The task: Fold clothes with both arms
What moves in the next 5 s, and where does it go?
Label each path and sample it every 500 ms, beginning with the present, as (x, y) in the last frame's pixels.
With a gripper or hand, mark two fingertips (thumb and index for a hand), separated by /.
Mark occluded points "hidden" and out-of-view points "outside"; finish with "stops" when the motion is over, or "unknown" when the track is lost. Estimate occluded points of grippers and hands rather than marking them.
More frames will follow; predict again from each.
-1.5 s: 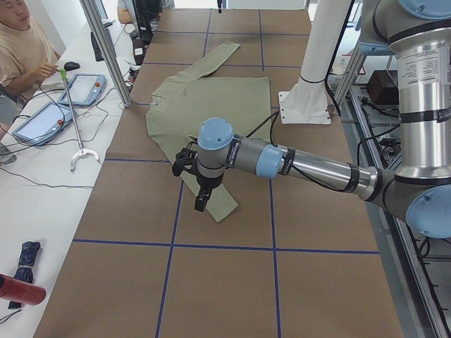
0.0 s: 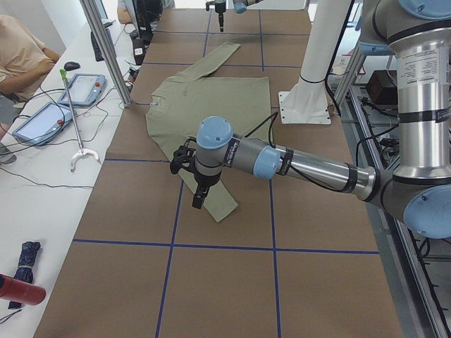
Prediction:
robot's left gripper: (198, 206)/(208, 184) (200, 203)/(209, 181) (200, 202)/(209, 180) (200, 202)/(209, 180) (200, 201)/(209, 180) (200, 201)/(209, 180) (200, 201)/(209, 179) (200, 198)/(210, 176) (200, 193)/(210, 172) (200, 195)/(210, 173) (201, 199)/(210, 177)
robot's right gripper: (222, 32)/(222, 27) (224, 40)/(225, 37) (225, 43)/(226, 40) (226, 43)/(227, 40) (227, 43)/(228, 41) (227, 43)/(228, 41) (228, 42)/(228, 42) (222, 41)/(222, 41) (203, 53)/(203, 53) (197, 86)/(198, 85) (200, 110)/(200, 110)

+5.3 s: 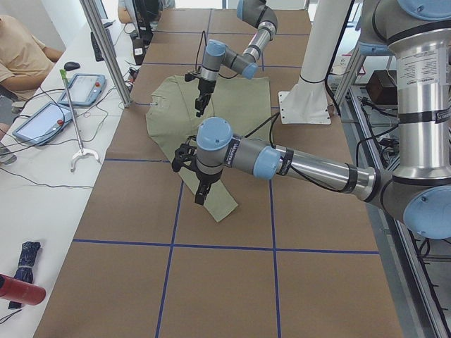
human hand on the left: outside outside outside outside outside outside outside (20, 28)/(25, 28) (15, 24)/(16, 22) (9, 19)/(6, 15) outside
robot's left gripper: (201, 201)/(210, 178) (204, 212)/(210, 189) (203, 222)/(207, 201) (208, 225)/(215, 205) (210, 227)/(217, 207) (210, 223)/(217, 205) (211, 226)/(219, 207) (215, 230)/(221, 212) (218, 220)/(221, 214) (221, 197)/(221, 196) (213, 136)/(213, 136)
robot's right gripper: (198, 116)/(200, 114) (194, 113)/(201, 108) (192, 90)/(199, 87) (195, 78)/(202, 75) (196, 75)/(202, 73) (196, 75)/(203, 72) (196, 74)/(203, 72) (199, 72)/(205, 70) (200, 69)/(207, 67) (201, 56)/(207, 55) (207, 37)/(211, 34)

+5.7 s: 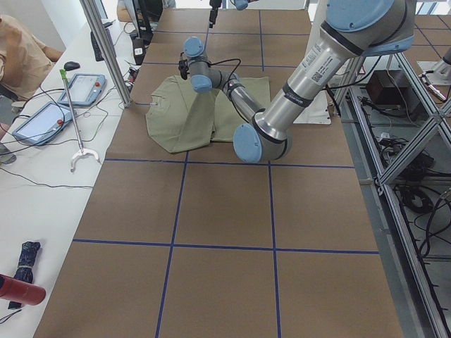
robot's left gripper: (207, 77)/(207, 77) (202, 68)/(202, 68) (202, 71)/(200, 65) (208, 78)/(203, 64) (219, 97)/(217, 82) (219, 113)/(218, 99) (219, 118)/(219, 104) (218, 119)/(218, 104) (218, 119)/(218, 105) (218, 118)/(218, 104) (220, 116)/(219, 101)
robot's right gripper: (211, 29)/(214, 25) (212, 29)/(214, 25) (212, 29)/(215, 26) (211, 39)/(215, 35) (220, 60)/(226, 57) (238, 72)/(245, 68) (256, 79)/(263, 73) (262, 80)/(269, 74) (264, 81)/(270, 76) (266, 81)/(269, 78) (267, 79)/(267, 79)

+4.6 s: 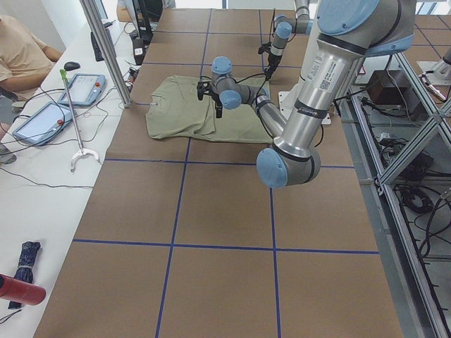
robot's left gripper: (218, 118)/(218, 103) (221, 116)/(220, 101) (237, 118)/(234, 103) (257, 131)/(252, 118) (268, 144)/(262, 132) (274, 145)/(269, 135) (274, 145)/(271, 138) (274, 144)/(271, 139) (272, 140)/(272, 140) (274, 129)/(273, 128) (279, 111)/(279, 111)
robot's right gripper: (266, 80)/(268, 78) (267, 78)/(267, 78) (266, 78)/(266, 77) (265, 76)/(266, 76) (264, 76)/(265, 76) (264, 76)/(265, 76) (264, 76)/(265, 75) (264, 75)/(265, 75) (264, 75)/(264, 75) (264, 72)/(265, 72) (269, 63)/(269, 62)

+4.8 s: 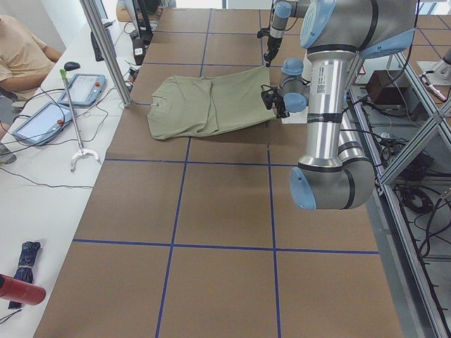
olive green long-sleeve shirt: (211, 104) (206, 105) (201, 106) (197, 107) (194, 107) (191, 107) stops
robot's left gripper: (278, 117)/(278, 116) (277, 104)/(277, 104) (243, 101)/(243, 100) (205, 110)/(205, 110) (184, 123)/(184, 123) (179, 132)/(179, 132) (175, 134)/(175, 134) (171, 133)/(171, 132) (167, 133)/(167, 133) (166, 136)/(166, 132) (168, 136)/(166, 128)
robot's right gripper: (268, 66)/(268, 66) (267, 55)/(267, 55) (241, 57)/(241, 57) (208, 60)/(208, 60) (189, 66)/(189, 66) (183, 72)/(183, 71) (180, 71)/(180, 71) (178, 71)/(178, 71) (178, 71)/(179, 71) (177, 72)/(179, 71) (179, 69)/(186, 67)

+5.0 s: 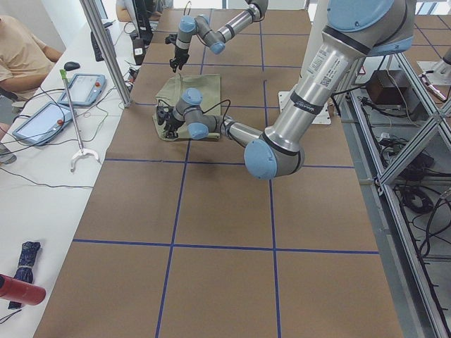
olive green long-sleeve shirt: (188, 107) (188, 107) (188, 107) (188, 107) (188, 107) (188, 107) (200, 101) (211, 94) (222, 91) (233, 89) (237, 89)
human hand on the left: outside outside (31, 97)/(31, 102) (29, 99)/(29, 104) (25, 101)/(26, 107) (22, 104)/(23, 109) (22, 85)/(25, 90) (21, 66)/(28, 70) (20, 58)/(28, 60) stops
human hand on the right: outside outside (47, 67)/(53, 67) (43, 67)/(49, 68) (35, 69)/(41, 70) (27, 70)/(33, 72) (25, 63)/(32, 63) (23, 56)/(31, 54) (21, 53)/(29, 50) stops
robot's left gripper: (167, 136)/(166, 128) (168, 133)/(167, 125) (168, 133)/(167, 125) (168, 132)/(167, 123) (168, 132)/(167, 123) (168, 132)/(167, 123) (169, 131)/(168, 122) (179, 125)/(178, 116) (194, 118)/(192, 108) (220, 116)/(217, 105) (233, 121)/(229, 111)
robot's right gripper: (178, 69)/(184, 67) (203, 69)/(210, 67) (216, 76)/(223, 73) (217, 78)/(223, 75) (216, 77)/(221, 75) (217, 76)/(217, 75) (223, 68)/(223, 68) (258, 66)/(258, 66) (284, 71)/(284, 70) (276, 71)/(283, 65) (255, 64)/(265, 60)

